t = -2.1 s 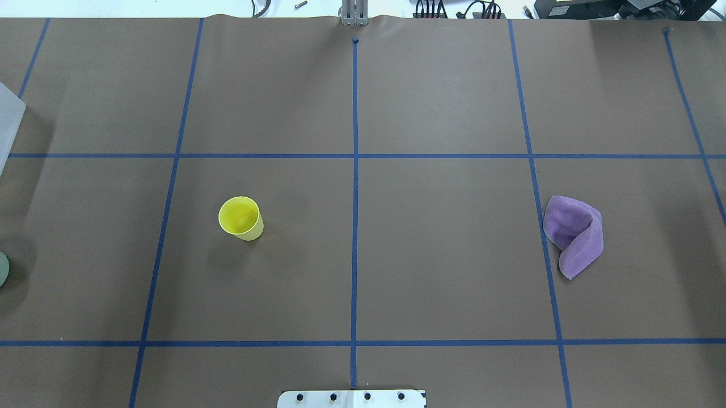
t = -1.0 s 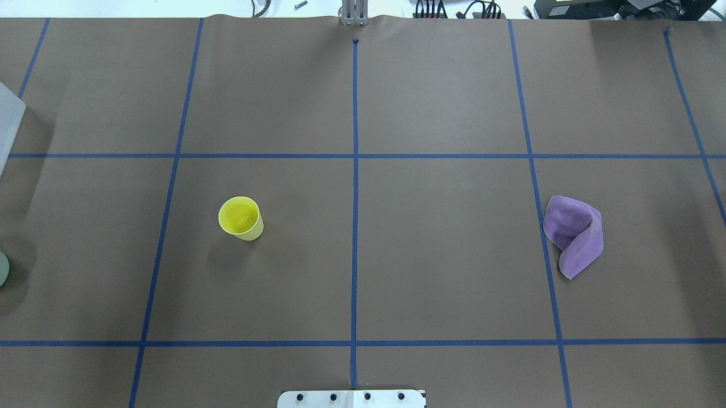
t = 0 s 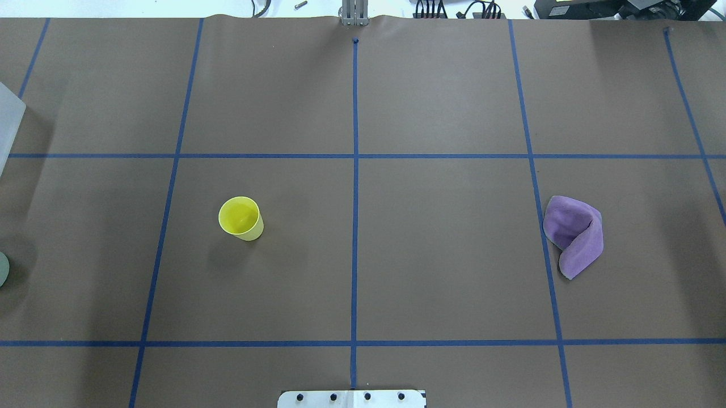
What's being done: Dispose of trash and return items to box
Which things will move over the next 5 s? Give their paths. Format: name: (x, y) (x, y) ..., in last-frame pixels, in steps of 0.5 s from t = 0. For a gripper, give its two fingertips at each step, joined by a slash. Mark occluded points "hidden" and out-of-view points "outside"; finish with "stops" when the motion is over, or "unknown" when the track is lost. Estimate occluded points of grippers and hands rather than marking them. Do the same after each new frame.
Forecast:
pale green bowl: (2, 270) (2, 270) (2, 270) (2, 258) (2, 244) (2, 233) hidden hidden hidden hidden hidden
robot's left gripper: outside outside outside/(11, 268) outside/(4, 268) (4, 258)/(6, 259) outside outside outside outside outside outside

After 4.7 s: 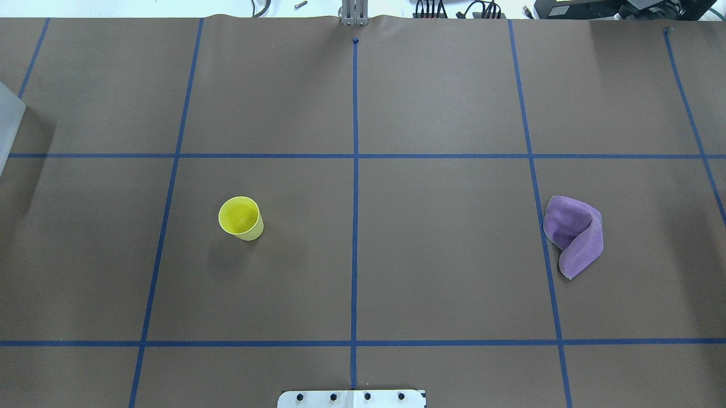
yellow cup: (240, 218) (240, 218) (240, 218) (240, 218) (240, 218) (240, 218) (241, 218) (245, 222) (230, 191) (113, 153) hidden
robot's left gripper: outside outside outside (23, 137)/(68, 136) (149, 189)/(194, 184) (191, 211)/(235, 207) (206, 229)/(240, 227) (227, 229)/(234, 229) (214, 196)/(215, 196) (113, 157)/(114, 157) outside

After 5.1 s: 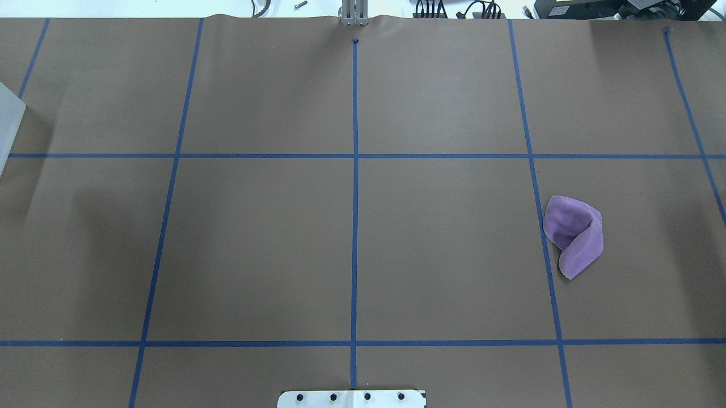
purple cloth: (574, 235) (574, 235) (574, 235) (574, 235) (574, 235) (574, 235) (574, 235) (574, 235) (574, 235) (576, 235) (584, 223)
robot's right gripper: outside outside outside outside outside outside (691, 179)/outside (575, 201)/(623, 203) (560, 212)/(588, 213) (582, 222)/(598, 222) (588, 216)/(590, 216)

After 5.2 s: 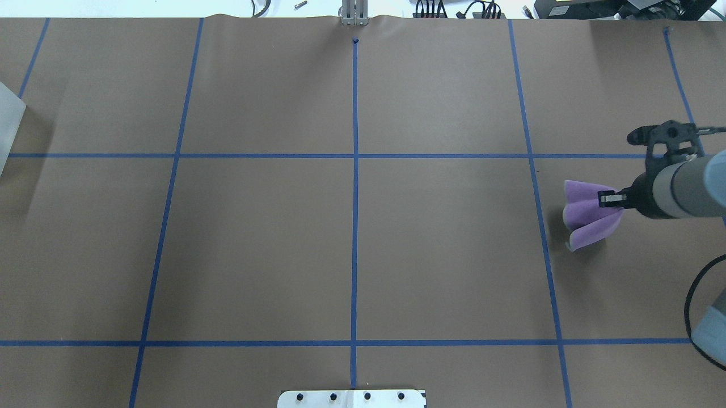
purple cloth: (591, 213) (669, 190) hidden hidden hidden hidden hidden hidden hidden hidden hidden
robot's right gripper: (607, 204)/(610, 204) (713, 171)/(715, 170) outside outside outside outside outside outside outside stops

